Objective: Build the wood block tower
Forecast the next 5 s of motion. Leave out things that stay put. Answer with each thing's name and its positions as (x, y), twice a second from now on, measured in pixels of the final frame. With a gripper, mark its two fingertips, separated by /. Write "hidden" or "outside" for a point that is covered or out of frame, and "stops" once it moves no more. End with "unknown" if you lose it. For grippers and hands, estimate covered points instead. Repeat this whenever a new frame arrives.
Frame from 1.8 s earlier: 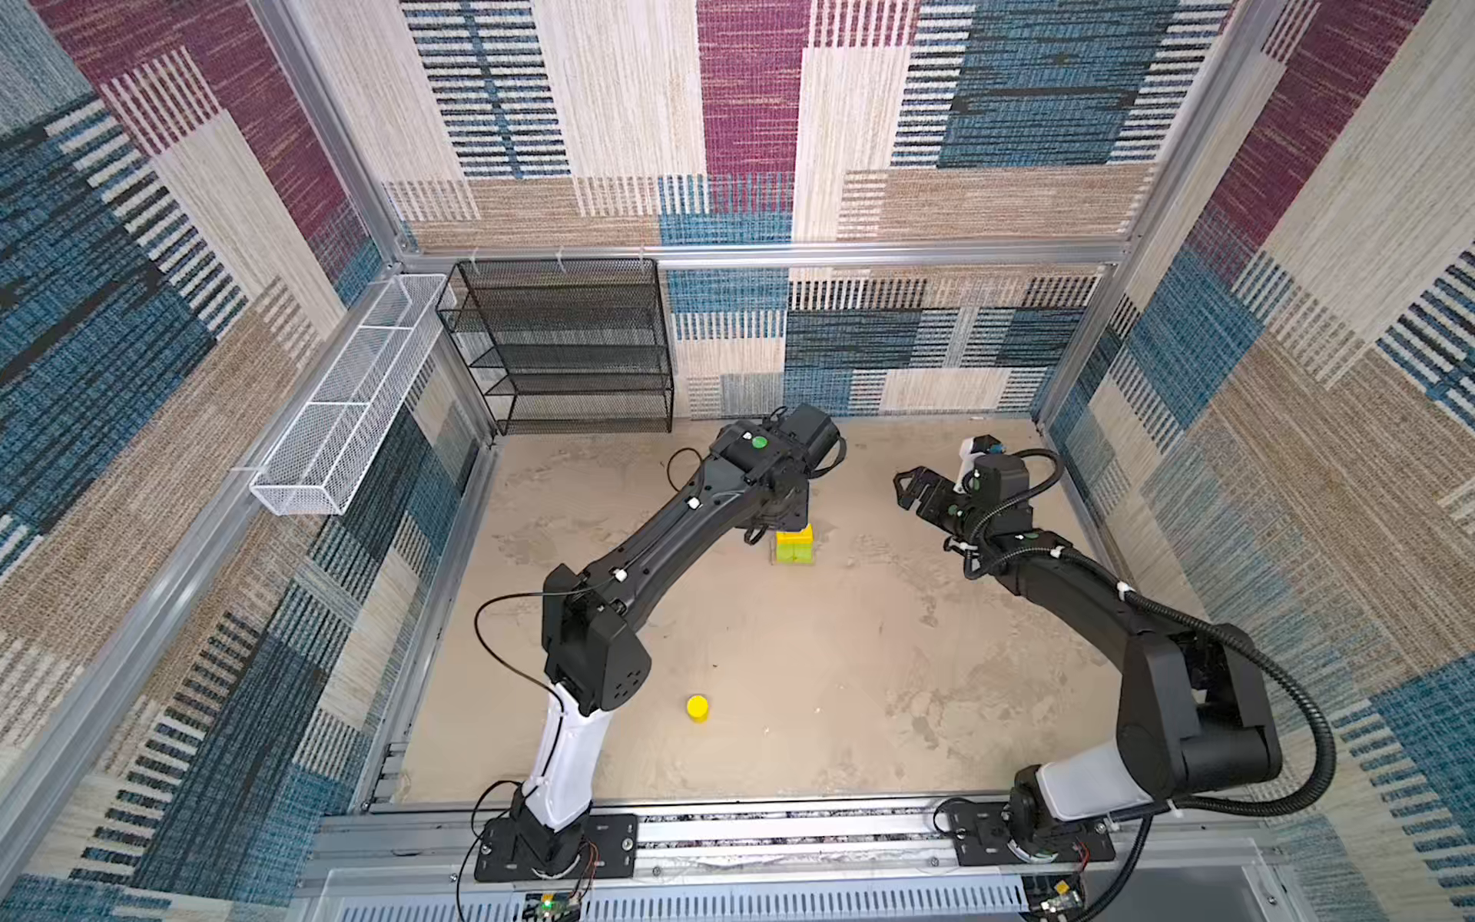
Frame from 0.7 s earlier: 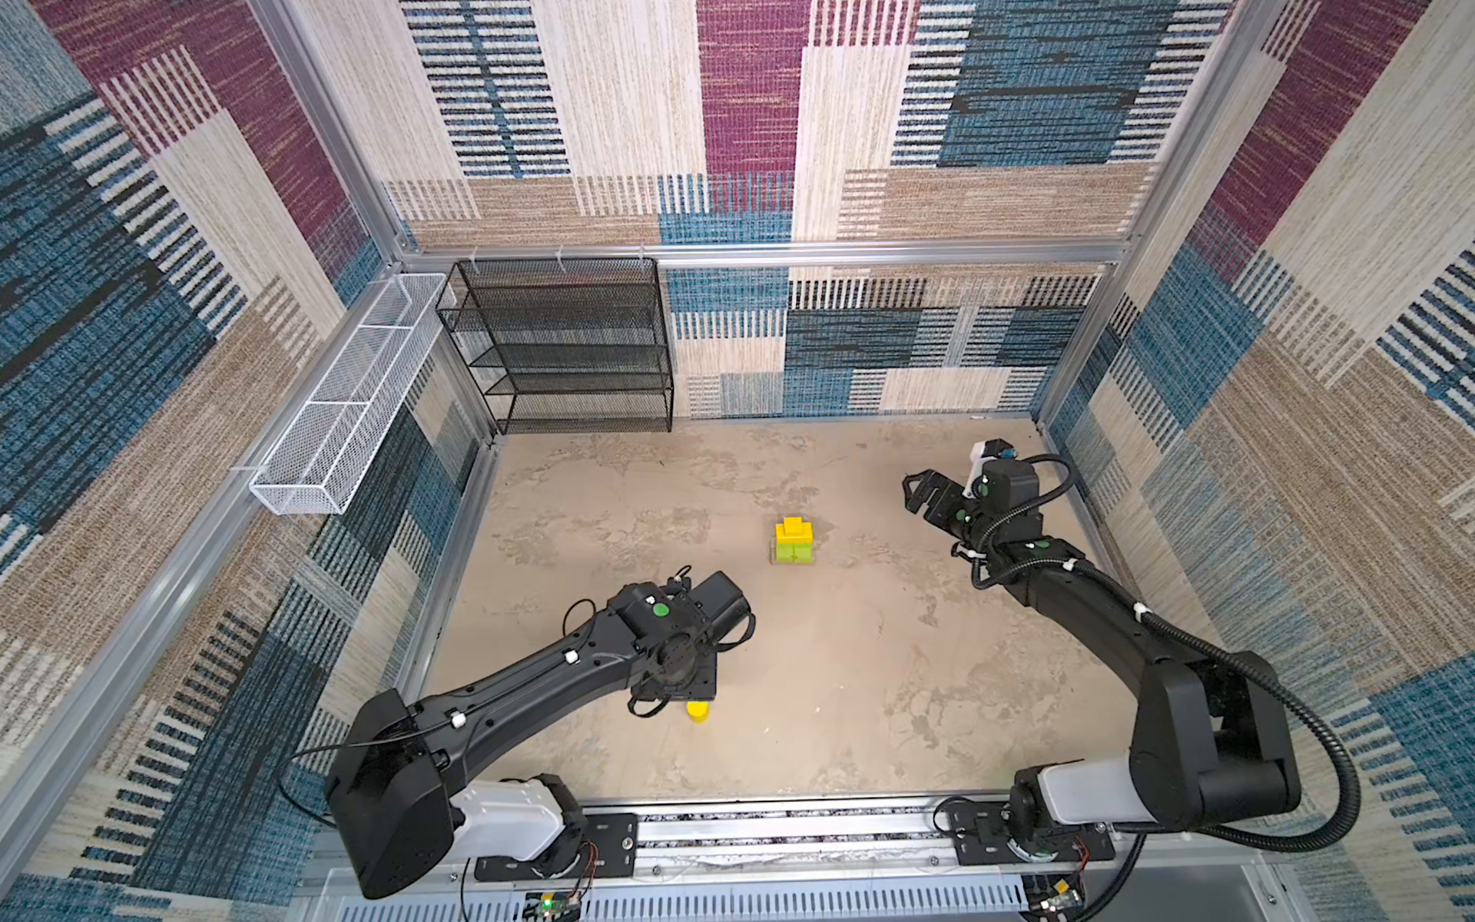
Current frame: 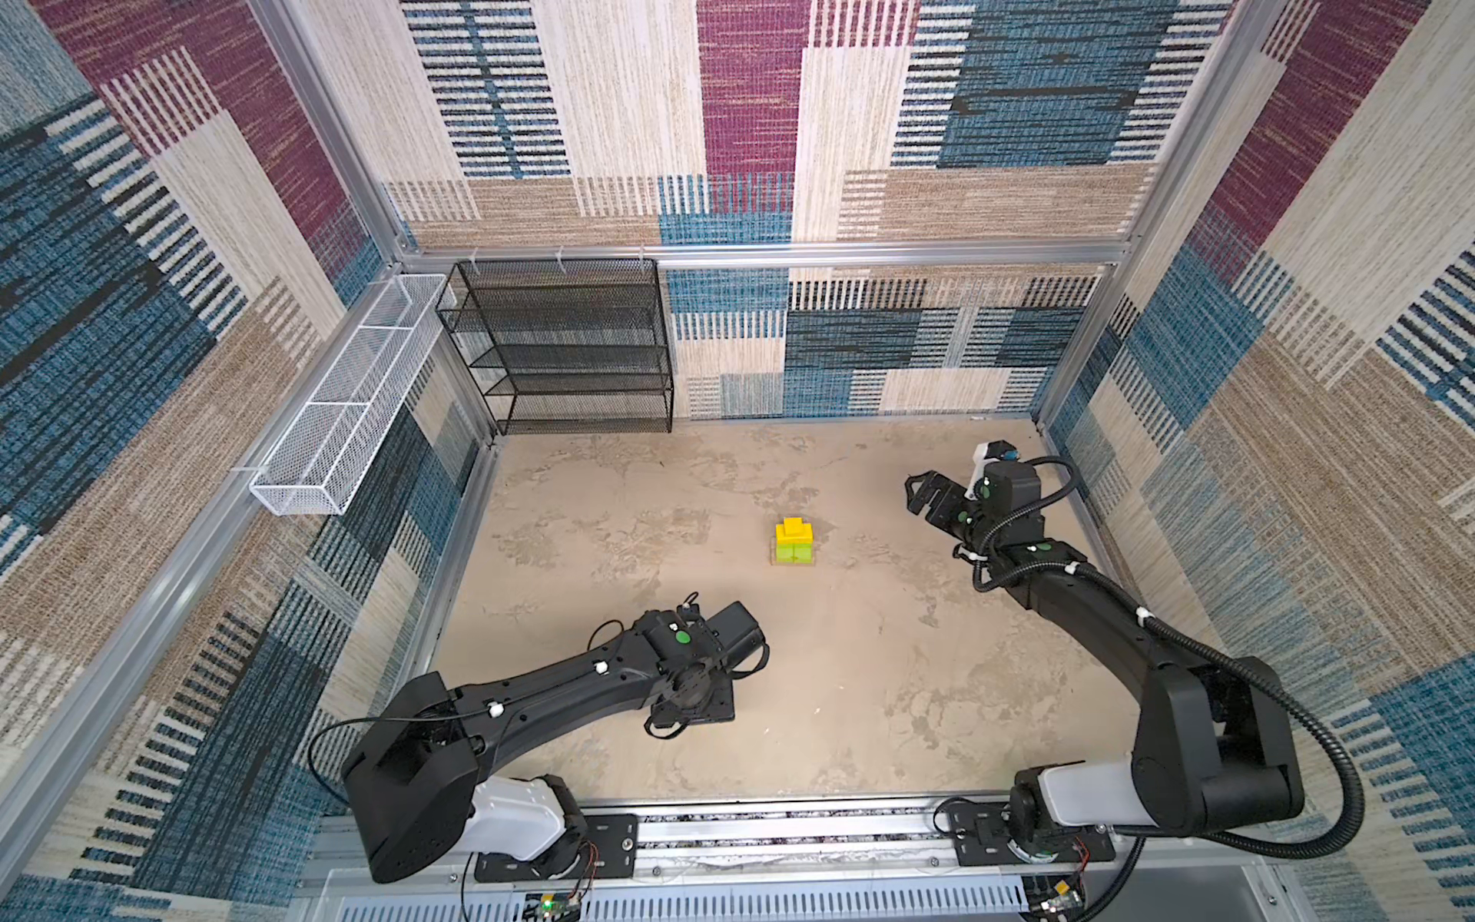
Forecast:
robot's left gripper: (679, 711)/(718, 707) (689, 716)/(728, 712) (680, 718)/(720, 713) (675, 708)/(709, 703) (683, 709)/(710, 705) (687, 711)/(711, 707) (688, 712)/(708, 709) (707, 679)/(727, 677) (762, 573)/(782, 575) (780, 530)/(799, 531) (786, 523)/(804, 524)

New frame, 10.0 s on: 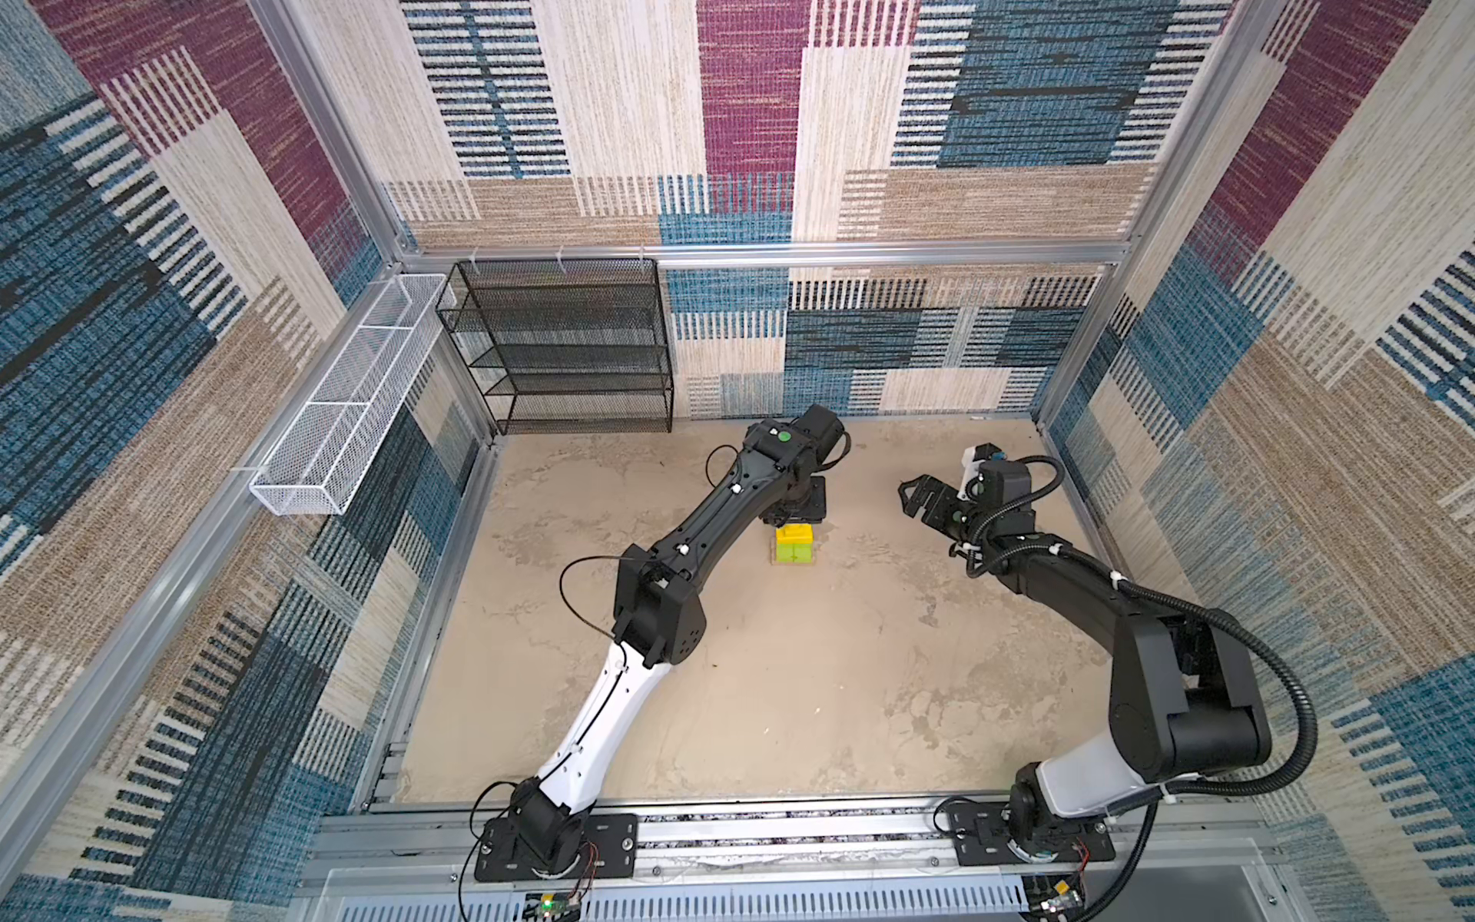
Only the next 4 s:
robot's left gripper: (782, 518)/(809, 517) (781, 506)/(815, 505) (769, 478)/(806, 479) (684, 505)/(735, 513) (585, 554)/(648, 560) (550, 579)/(610, 576) (547, 568)/(601, 563) (565, 551)/(619, 551) (565, 551)/(619, 551)
robot's right gripper: (901, 488)/(943, 510) (904, 481)/(946, 504) (911, 476)/(955, 498) (923, 479)/(973, 493) (945, 507)/(1006, 509) (936, 536)/(995, 533) stops

